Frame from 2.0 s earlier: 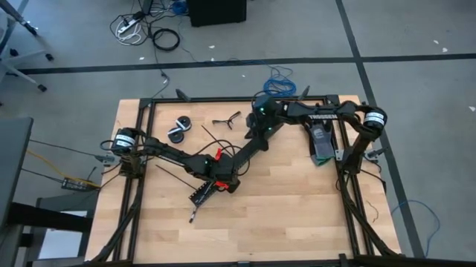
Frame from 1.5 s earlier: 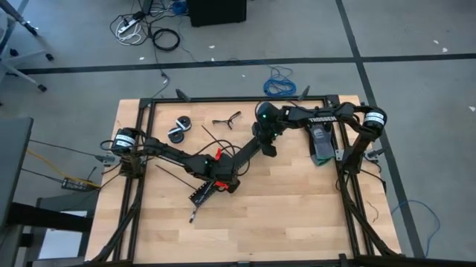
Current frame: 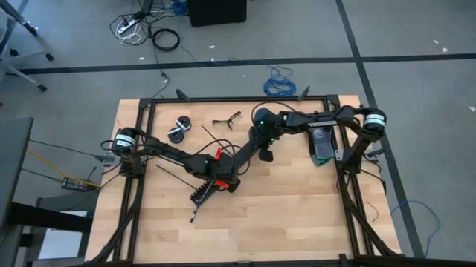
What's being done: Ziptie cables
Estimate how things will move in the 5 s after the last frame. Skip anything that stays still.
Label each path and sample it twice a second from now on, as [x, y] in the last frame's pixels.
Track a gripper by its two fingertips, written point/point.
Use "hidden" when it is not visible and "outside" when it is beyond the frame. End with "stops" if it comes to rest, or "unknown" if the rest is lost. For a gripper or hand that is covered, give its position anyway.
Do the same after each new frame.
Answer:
robot's left gripper: [223, 169]/[231, 176] [223, 170]/[231, 177] [226, 172]/[233, 180] [226, 172]/[234, 179] [226, 172]/[234, 179] [226, 172]/[234, 179] [224, 173]/[236, 185] [218, 170]/[228, 184] [209, 178]/[219, 194] [214, 187]/[224, 204] [208, 186]/[221, 200]
robot's right gripper: [251, 149]/[251, 149] [242, 166]/[242, 166] stops

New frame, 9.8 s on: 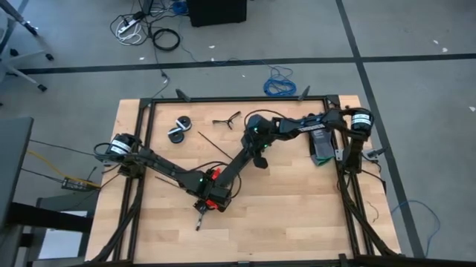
robot's left gripper: [210, 190]/[218, 197] [209, 190]/[218, 197] [210, 190]/[219, 197] [211, 189]/[220, 196] [209, 191]/[218, 197] [210, 190]/[219, 197] [209, 189]/[218, 197] [208, 189]/[218, 197] [206, 191]/[219, 201] [194, 203]/[206, 214] [195, 203]/[207, 214]
robot's right gripper: [242, 160]/[242, 160] [236, 171]/[236, 171] [234, 176]/[234, 176] [238, 166]/[238, 166] [239, 173]/[239, 173] [236, 178]/[236, 178] stops

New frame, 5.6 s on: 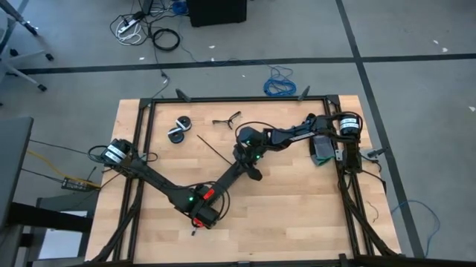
black zip tie: hidden hidden hidden hidden hidden hidden hidden [183, 182] [186, 182] [189, 181] [193, 181]
robot's left gripper: [197, 205]/[206, 212] [198, 205]/[207, 213] [199, 205]/[208, 213] [200, 204]/[209, 211] [200, 203]/[209, 211] [199, 205]/[208, 213] [201, 203]/[210, 211] [199, 203]/[209, 210] [198, 201]/[209, 208] [201, 197]/[211, 205] [206, 199]/[215, 206]
robot's right gripper: [234, 177]/[234, 177] [234, 172]/[234, 172] [238, 160]/[238, 160] [231, 170]/[231, 170] [237, 157]/[237, 157] [234, 172]/[234, 172] [233, 174]/[233, 174] [234, 165]/[234, 165] stops

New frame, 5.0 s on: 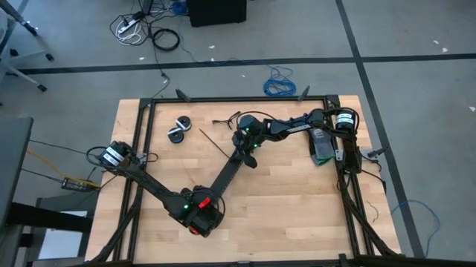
robot's left gripper: [206, 199]/[215, 206] [206, 199]/[215, 206] [207, 198]/[216, 204] [206, 196]/[215, 203] [207, 198]/[217, 204] [206, 197]/[220, 207] [196, 205]/[211, 215] [194, 202]/[208, 212] [206, 208]/[218, 221] [210, 204]/[222, 216] [209, 199]/[222, 210]
robot's right gripper: [232, 164]/[232, 164] [232, 169]/[232, 169] [229, 171]/[229, 171] [233, 158]/[233, 158] [237, 158]/[237, 158] [238, 158]/[238, 158] [239, 159]/[239, 159] [239, 159]/[239, 159] [240, 157]/[240, 157] stops

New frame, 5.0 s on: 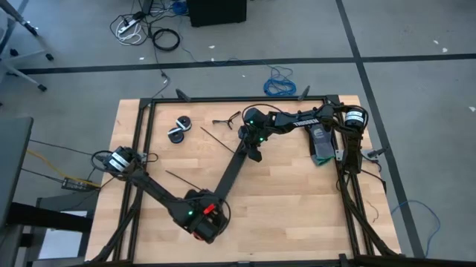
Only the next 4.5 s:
robot's right gripper: [240, 154]/[240, 154] [239, 158]/[239, 158] [239, 158]/[239, 158] [239, 155]/[239, 155] [239, 155]/[239, 155] [240, 155]/[240, 155] [239, 155]/[239, 155] [239, 155]/[239, 155] [236, 161]/[236, 161] [236, 166]/[236, 166]

